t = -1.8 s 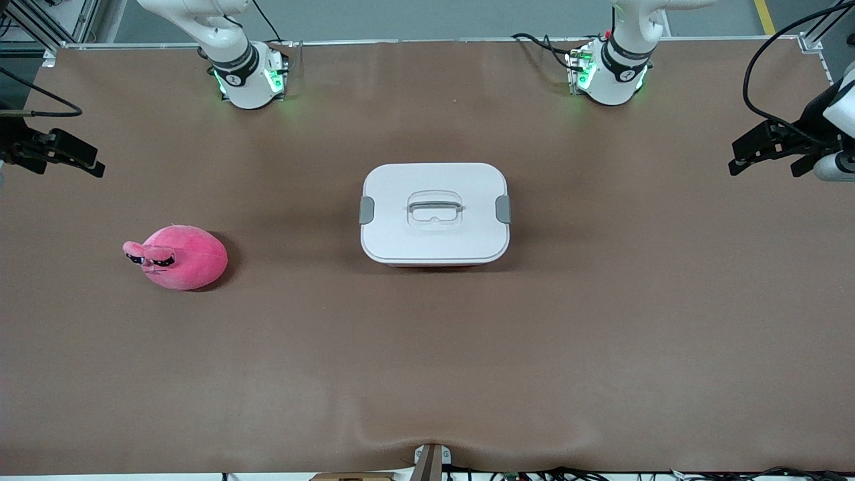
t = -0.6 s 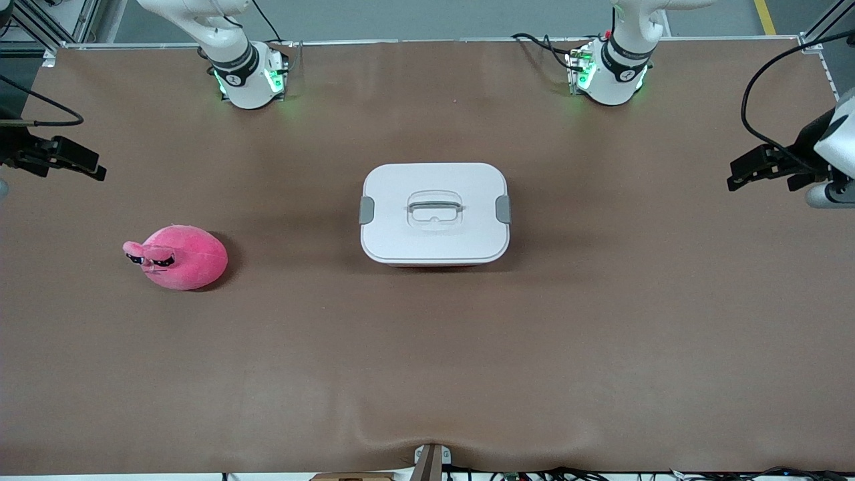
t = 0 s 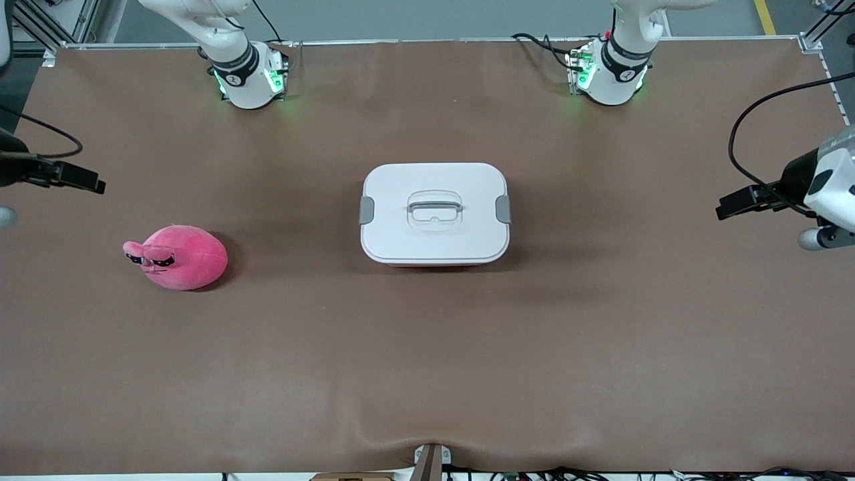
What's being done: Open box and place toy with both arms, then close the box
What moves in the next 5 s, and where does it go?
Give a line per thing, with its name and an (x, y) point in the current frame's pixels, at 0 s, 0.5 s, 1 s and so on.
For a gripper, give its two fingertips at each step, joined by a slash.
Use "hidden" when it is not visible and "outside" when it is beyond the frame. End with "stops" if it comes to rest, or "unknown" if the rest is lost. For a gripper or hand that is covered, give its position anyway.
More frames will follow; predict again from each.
robot's left gripper: (720, 215)/(771, 207) (695, 231)/(740, 214) (657, 249)/(692, 225) (602, 251)/(632, 220) (555, 250)/(577, 212) (506, 242)/(519, 201) (465, 234)/(475, 194) (454, 228)/(457, 187) (440, 221)/(439, 182) (435, 222)/(434, 184) (432, 213)/(432, 187)
robot's right gripper: (52, 183)/(102, 188) (67, 203)/(116, 209) (75, 209)/(123, 215) (71, 218)/(121, 216) (94, 228)/(133, 216) (121, 244)/(156, 221) (138, 248)/(169, 219) (134, 255)/(164, 224) (144, 259)/(171, 231) (155, 263)/(179, 234) (155, 261)/(178, 232)

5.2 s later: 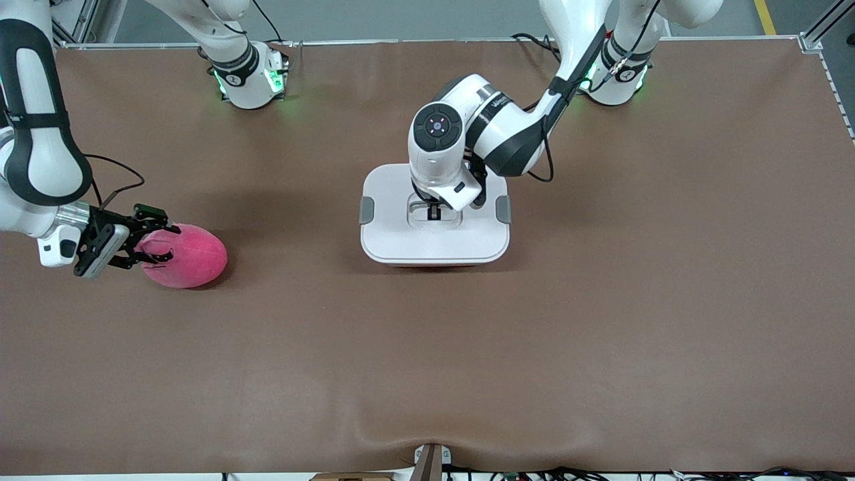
white box lid with handle: (436, 214) (436, 210) (435, 209) (462, 226) (514, 249) (559, 264) (590, 274) (610, 280) stops
pink plush toy: (182, 255) (183, 254) (182, 265) (168, 285) (175, 292) (186, 294) (243, 272) (320, 231) (367, 201) (395, 208) (423, 215)
robot's left gripper: (433, 208)/(433, 194) (434, 205)/(433, 202) (433, 204)/(433, 201) (455, 220)/(455, 217) (512, 244)/(512, 241) (565, 261)/(565, 258) (596, 271)/(597, 267) (619, 276)/(620, 273) stops
robot's right gripper: (156, 259)/(178, 231) (162, 256)/(175, 236) (160, 255)/(162, 250) (136, 266)/(138, 261) (157, 273)/(156, 269) (172, 269)/(169, 265) (213, 260)/(209, 256) (335, 179)/(331, 177) (372, 169)/(368, 167) (395, 171)/(376, 156) (400, 162)/(368, 128)

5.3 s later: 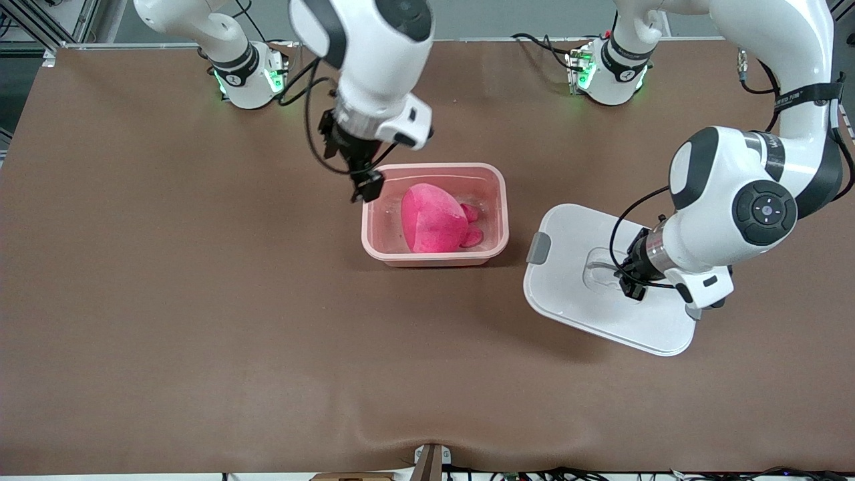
white box lid with handle: (613, 279) (591, 273) (558, 261) (509, 238) (475, 220) (454, 212) (441, 211) (435, 212) stops
robot's left gripper: (619, 275)/(620, 272) (612, 274)/(613, 270) (561, 257)/(562, 254) (508, 232)/(509, 228) (471, 214)/(471, 210) (452, 205)/(452, 202) (438, 205)/(438, 202) stops
robot's right gripper: (356, 197)/(331, 157) (286, 251)/(275, 205) (178, 305)/(187, 256) (157, 309)/(173, 260) (97, 306)/(123, 259) (96, 283)/(127, 241) (95, 250)/(138, 224) (91, 214)/(135, 194) (84, 221)/(130, 200) (81, 215)/(131, 198) (87, 207)/(140, 195)

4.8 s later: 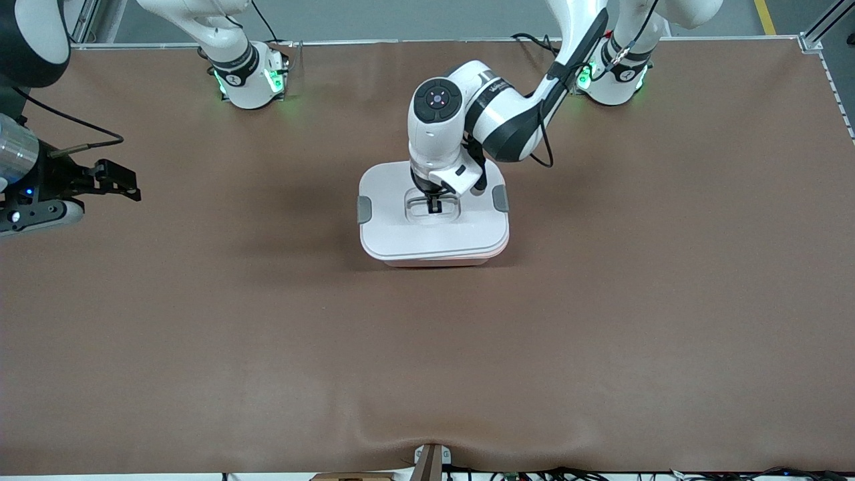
robot's left gripper: (431, 203)/(431, 200) (433, 204)/(433, 201) (433, 202)/(432, 200) (432, 204)/(432, 201) (432, 205)/(432, 203) (432, 205)/(432, 203) (432, 206)/(432, 203) (432, 205)/(432, 202) (432, 204)/(432, 199) (430, 210)/(431, 181) (438, 216)/(442, 180)
robot's right gripper: (85, 208)/(137, 196) (83, 205)/(137, 191) (55, 205)/(114, 191) (64, 188)/(119, 187) (60, 177)/(108, 188) (60, 167)/(107, 177) (47, 163)/(97, 173) (31, 160)/(83, 169) (39, 158)/(93, 159) stops

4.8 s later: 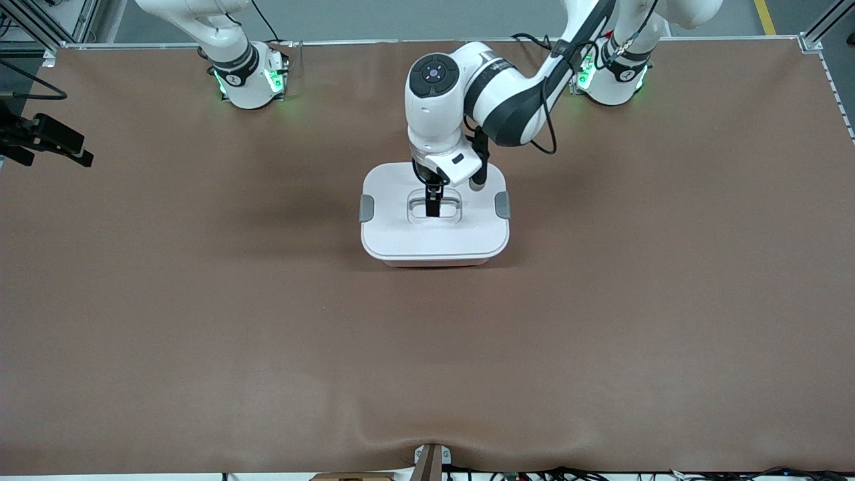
robot's left gripper: (434, 213)/(437, 177) (453, 227)/(459, 189) (499, 249)/(511, 210) (540, 267)/(558, 229) (587, 286)/(612, 251) (660, 304)/(693, 274) (712, 303)/(753, 284) (731, 255)/(779, 247) (753, 206)/(807, 202) (773, 176)/(830, 175) (761, 170)/(816, 169)

